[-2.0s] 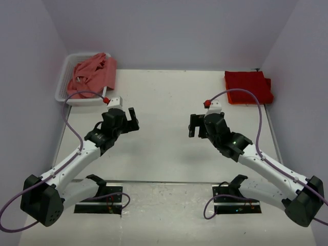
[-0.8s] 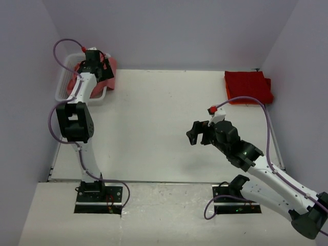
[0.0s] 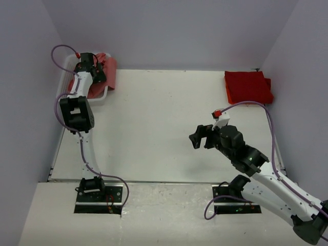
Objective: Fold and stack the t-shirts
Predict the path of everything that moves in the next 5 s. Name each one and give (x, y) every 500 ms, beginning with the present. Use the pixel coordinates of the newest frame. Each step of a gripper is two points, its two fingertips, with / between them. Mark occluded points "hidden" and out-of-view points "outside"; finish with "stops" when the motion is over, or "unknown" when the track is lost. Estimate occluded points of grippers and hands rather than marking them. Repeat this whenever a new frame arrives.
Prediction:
salmon pink t-shirt: (93, 77) (93, 77) (94, 77) (96, 72) (106, 58) (127, 55) (139, 79) (151, 103) (158, 120) (155, 123) (157, 134)
robot's left gripper: (88, 86)/(102, 81) (91, 91)/(98, 88) (92, 88)/(92, 88) (85, 58)/(85, 58) (98, 42)/(98, 42) (109, 35)/(109, 35) (138, 76)/(138, 76) (158, 106)/(158, 106) (157, 105)/(157, 105) (151, 107)/(151, 107) (148, 111)/(164, 115)
robot's right gripper: (190, 136)/(206, 132) (190, 136)/(206, 133) (189, 138)/(205, 135) (186, 138)/(202, 134) (188, 135)/(204, 134) (192, 132)/(209, 132) (191, 132)/(208, 132) (172, 124)/(187, 121) (177, 121)/(195, 118) (183, 115)/(200, 113) (182, 115)/(200, 113)

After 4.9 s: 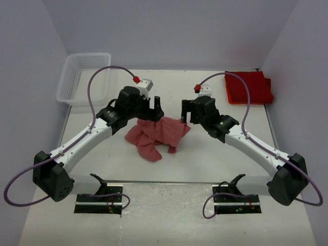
salmon pink t-shirt: (157, 134) (157, 134) (157, 134) (157, 134) (157, 134) (157, 134) (157, 134) (158, 132) (163, 129) (160, 121) (153, 121)
robot's left gripper: (148, 110)/(163, 114) (139, 121)/(152, 123) (145, 147)/(153, 148) (150, 156)/(157, 158) (150, 160)/(159, 162) (147, 162)/(159, 164) (152, 158)/(160, 159) (151, 153)/(151, 153) (123, 124)/(123, 124) (92, 93)/(92, 93) (77, 82)/(77, 82)
robot's right gripper: (182, 114)/(200, 112) (173, 138)/(189, 133) (177, 149)/(191, 146) (175, 150)/(187, 148) (181, 147)/(181, 147) (181, 145)/(181, 145) (181, 145)/(181, 145) (184, 141)/(184, 141) (200, 105)/(200, 105) (230, 74)/(230, 74) (227, 86)/(227, 86)

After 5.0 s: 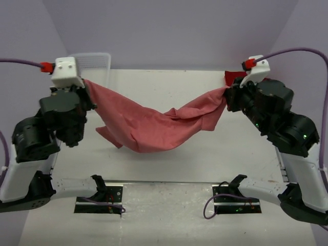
salmon pink t-shirt: (153, 121) (159, 123) (164, 120) (166, 110) (152, 88) (157, 105) (162, 124) stops
robot's left gripper: (86, 83)/(86, 83) (117, 94)/(117, 94) (116, 87)/(116, 87) (119, 78)/(119, 78) (82, 51)/(82, 51) (124, 69)/(124, 69) (116, 103)/(127, 103) (134, 110)/(143, 110) (137, 127)/(144, 127) stops
robot's right gripper: (223, 89)/(223, 89) (217, 107)/(217, 107) (223, 111)/(223, 111) (229, 104)/(229, 104) (229, 94)/(229, 94) (227, 97)/(227, 97) (207, 109)/(223, 110) (210, 110)/(223, 111) (208, 121)/(216, 122) (209, 124)/(214, 124) (210, 124)/(213, 124)

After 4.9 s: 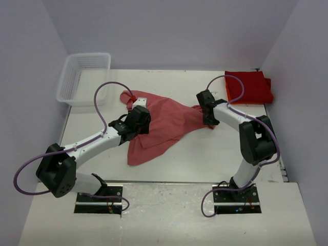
robot's left gripper: (138, 126)/(146, 126) (138, 127)/(147, 128) (138, 129)/(147, 130) (134, 142)/(147, 143) (140, 143)/(150, 145) (142, 146)/(152, 148) (142, 144)/(152, 146) (142, 143)/(148, 144) (142, 142)/(146, 143) stops
robot's right gripper: (210, 124)/(214, 124) (211, 122)/(214, 122) (212, 122)/(212, 122) (213, 117)/(213, 117) (212, 119)/(212, 119) stops

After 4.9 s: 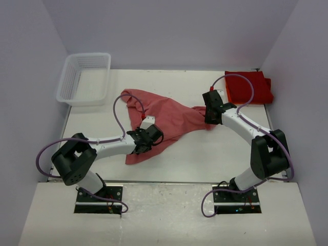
salmon pink t-shirt: (161, 122) (160, 122) (160, 122) (163, 119) (151, 99) (175, 121) (184, 123) (183, 129) (181, 139) (180, 141) (180, 141)
robot's left gripper: (140, 142)/(145, 143) (140, 142)/(145, 143) (143, 142)/(143, 142) (144, 99)/(144, 99) (78, 49)/(78, 49) (70, 57)/(70, 57) (100, 59)/(100, 59) (111, 71)/(111, 71) (140, 114)/(140, 114) (134, 112)/(134, 112) (139, 122)/(139, 122)
robot's right gripper: (211, 121)/(211, 121) (211, 121)/(211, 121) (211, 121)/(211, 121) (216, 98)/(216, 98) (256, 54)/(256, 54) (289, 78)/(289, 78) (265, 56)/(265, 56) (231, 74)/(231, 74) (169, 133)/(169, 133) (156, 155)/(156, 155) (157, 159)/(167, 152)

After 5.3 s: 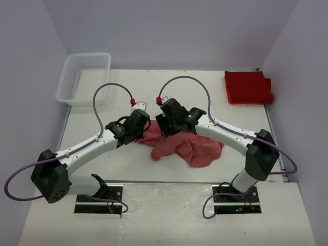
robot's left gripper: (138, 131)/(138, 131) (137, 135)/(137, 135) (134, 139)/(134, 139) (136, 142)/(136, 142) (137, 144)/(137, 144) (138, 145)/(138, 145) (138, 144)/(138, 144) (139, 145)/(139, 145) (140, 146)/(140, 146) stops
robot's right gripper: (162, 134)/(170, 131) (164, 133)/(172, 129) (169, 135)/(174, 133) (169, 132)/(169, 132) (166, 147)/(166, 147) (173, 155)/(173, 155) (176, 170)/(176, 170) (174, 179)/(178, 177) (178, 174)/(184, 172) (186, 176)/(194, 174) (186, 172)/(194, 172)

